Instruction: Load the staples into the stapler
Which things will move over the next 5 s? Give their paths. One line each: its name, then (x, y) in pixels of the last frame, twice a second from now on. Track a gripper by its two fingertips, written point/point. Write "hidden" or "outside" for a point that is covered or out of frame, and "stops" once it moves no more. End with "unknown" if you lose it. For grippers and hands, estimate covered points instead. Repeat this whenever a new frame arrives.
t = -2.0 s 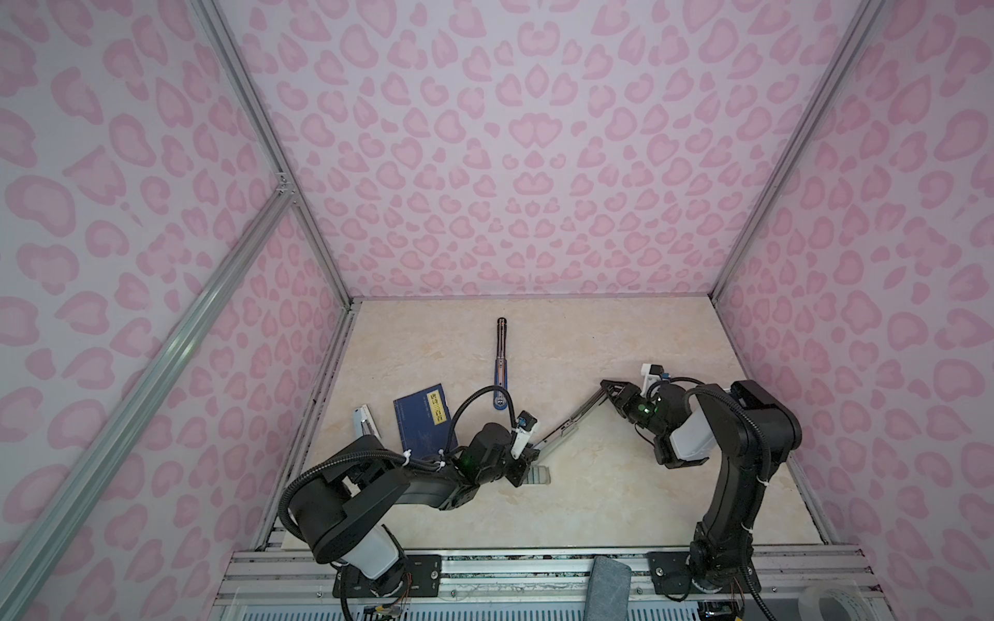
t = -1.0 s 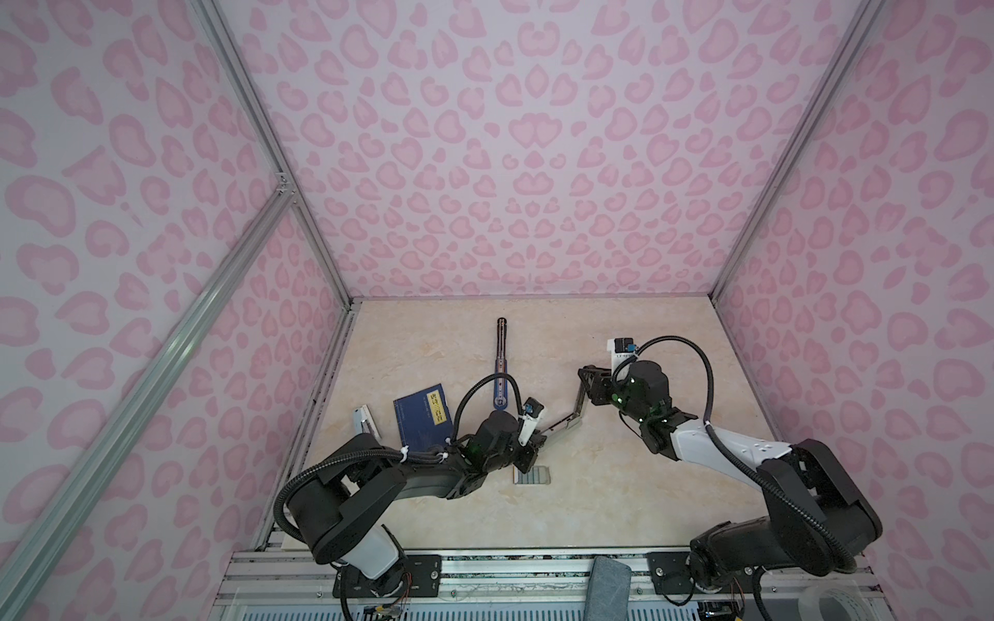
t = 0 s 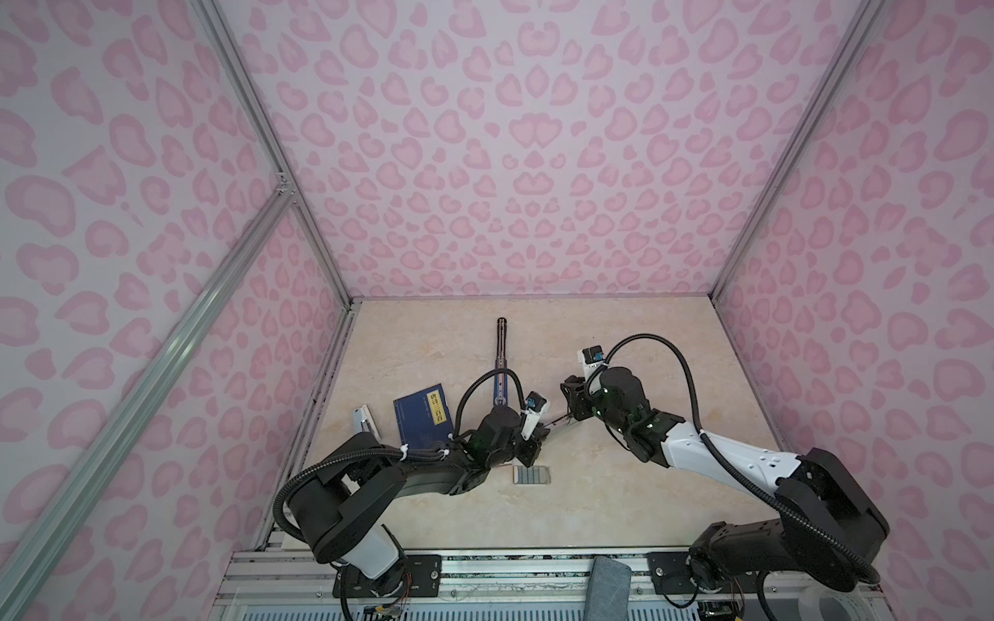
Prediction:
robot's left gripper: (545, 428)/(549, 432) (546, 424)/(551, 428) (548, 422)/(552, 426) (549, 418)/(554, 422) (550, 418)/(555, 422) (549, 417)/(553, 421) (552, 416)/(557, 420) (547, 415)/(559, 425) (554, 405)/(569, 417) (558, 414)/(564, 420) (558, 415)/(566, 421)
robot's right gripper: (561, 386)/(575, 382) (558, 391)/(572, 386) (553, 397)/(567, 391) (549, 403)/(563, 395) (544, 408)/(561, 398) (553, 418)/(572, 407) (592, 423)/(613, 417) (595, 426)/(615, 421) (599, 427)/(620, 422) stops

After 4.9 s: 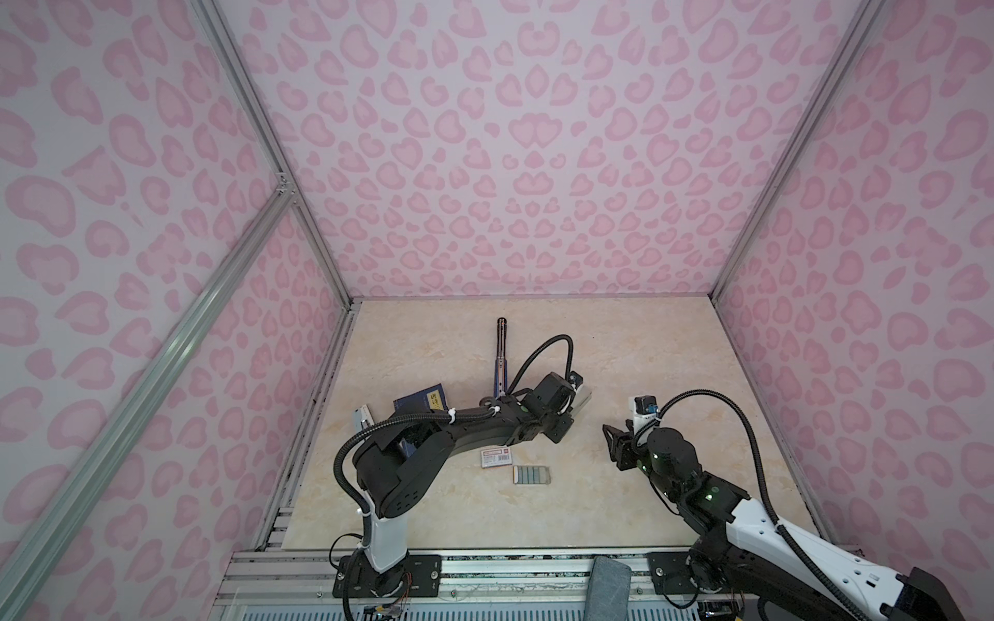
beige stapler: (573, 404) (572, 396) (575, 380) stops
robot's left gripper: (558, 415)/(566, 421) (557, 399)/(566, 405) (567, 374)/(579, 380) (548, 371)/(563, 378) (498, 406)/(516, 409) (511, 454)/(523, 455) (536, 468)/(544, 470) (538, 475)/(546, 477) stops
robot's right gripper: (604, 427)/(625, 423) (607, 425)/(628, 422) (612, 425)/(633, 422) (608, 427)/(631, 424) (580, 435)/(600, 428) (566, 442)/(584, 435) (570, 447)/(587, 442) (573, 445)/(590, 440) (578, 444)/(595, 439) stops

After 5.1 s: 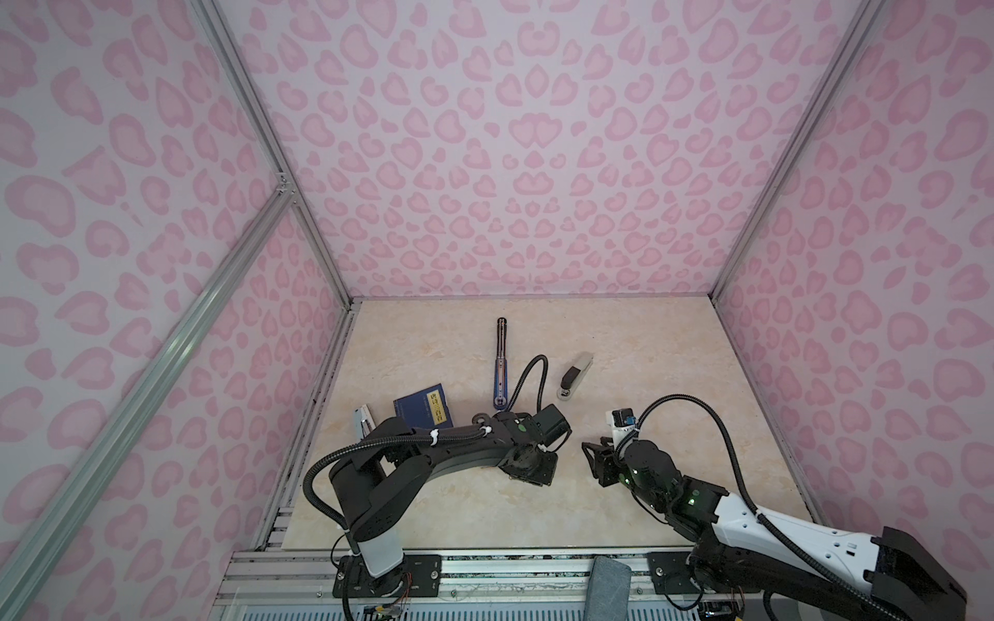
robot's left gripper: (537, 475)/(543, 477) (535, 474)/(541, 476) (537, 476)/(540, 477) (541, 473)/(541, 473) (531, 432)/(531, 432) (537, 408)/(537, 408) (546, 409)/(546, 410) stops
robot's right gripper: (583, 445)/(600, 441) (581, 446)/(598, 442) (584, 447)/(600, 443) (585, 443)/(601, 439) (583, 413)/(598, 412) (574, 388)/(581, 386) (560, 391)/(561, 385) (554, 401)/(552, 393) stops

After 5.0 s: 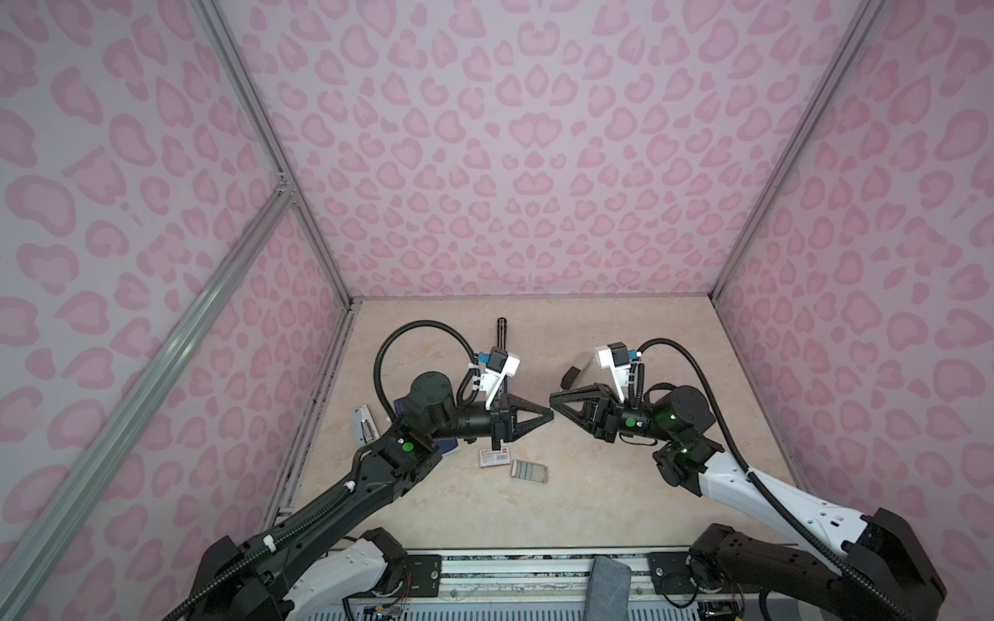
blue stapler: (500, 365) (500, 365) (500, 365) (500, 365) (500, 364) (512, 372) (529, 385) (535, 391) stops
silver staple strip: (551, 407) (557, 408) (566, 408) (581, 419) (589, 427) (590, 428) (590, 428) (586, 418) (564, 422) (578, 435) (596, 439)
robot's left gripper: (552, 414)/(552, 414) (541, 404)/(544, 411) (499, 385)/(514, 385) (494, 387)/(512, 385) (493, 382)/(509, 381) (512, 394)/(518, 394) (529, 415)/(539, 415) (530, 422)/(541, 422) (481, 422)/(498, 419) (468, 429)/(485, 426) (481, 432)/(499, 430)
robot's right gripper: (551, 402)/(550, 399) (556, 399)/(555, 396) (567, 396)/(568, 393) (579, 410)/(582, 408) (586, 415)/(589, 413) (587, 417)/(590, 415) (588, 416)/(591, 415) (586, 407)/(590, 406) (562, 393)/(566, 392) (545, 382)/(552, 381) (586, 410)/(603, 409)

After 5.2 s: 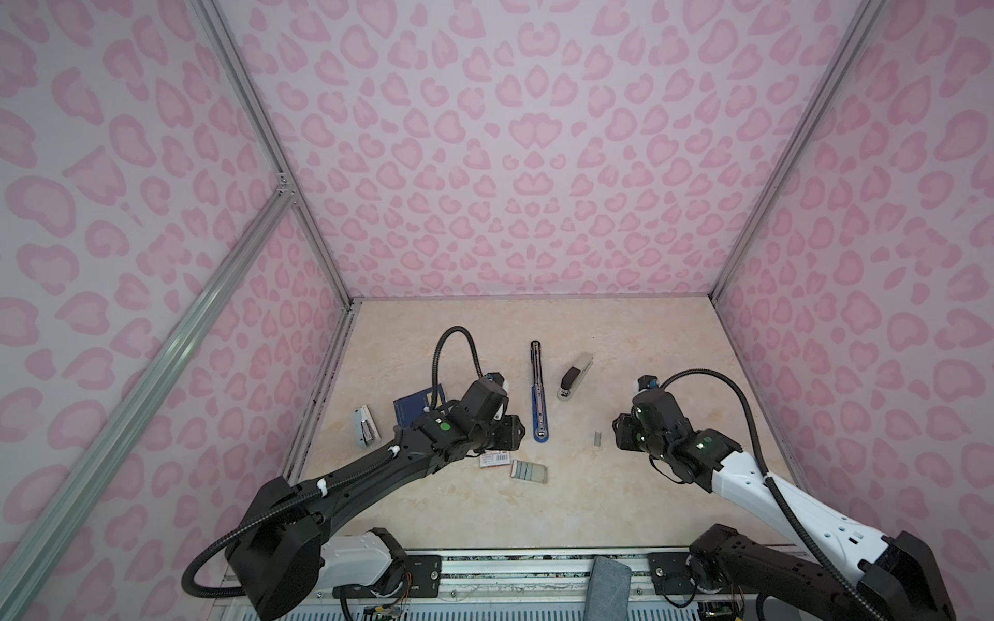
silver staple strip: (596, 439) (596, 439) (598, 444) hidden hidden hidden (559, 410) (550, 398) stops
robot's left gripper: (509, 431)/(526, 431) (589, 428)/(602, 432) (590, 439)/(599, 441) (595, 438)/(597, 439) (595, 443)/(595, 443) (580, 443)/(580, 443) (556, 410)/(556, 410) (549, 400)/(549, 400) stops
robot's right gripper: (616, 425)/(631, 427) (645, 437)/(657, 442) (650, 441)/(662, 447) (650, 444)/(661, 450) (649, 445)/(661, 451) (637, 433)/(649, 439) (590, 397)/(597, 396) (568, 382)/(567, 377) (557, 388)/(555, 381) (550, 389)/(549, 384) (549, 388)/(548, 386)

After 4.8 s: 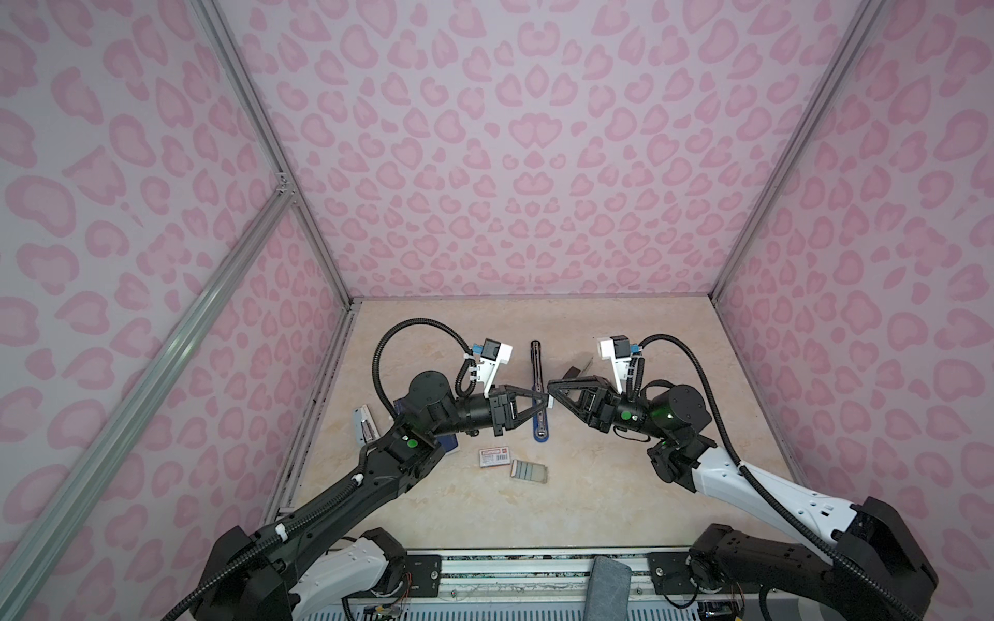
robot's left gripper: (550, 399)/(550, 399) (550, 398)/(551, 400) (528, 393)/(533, 395) (482, 421)/(496, 421) (488, 445)/(503, 448) stops
robot's right gripper: (549, 388)/(548, 385) (550, 389)/(549, 387) (562, 384)/(561, 382) (548, 382)/(551, 381) (539, 389)/(544, 389) (537, 387)/(542, 386) (535, 379)/(541, 379) (536, 379)/(541, 379) (536, 382)/(541, 382) (533, 385)/(543, 385) (524, 376)/(536, 376)

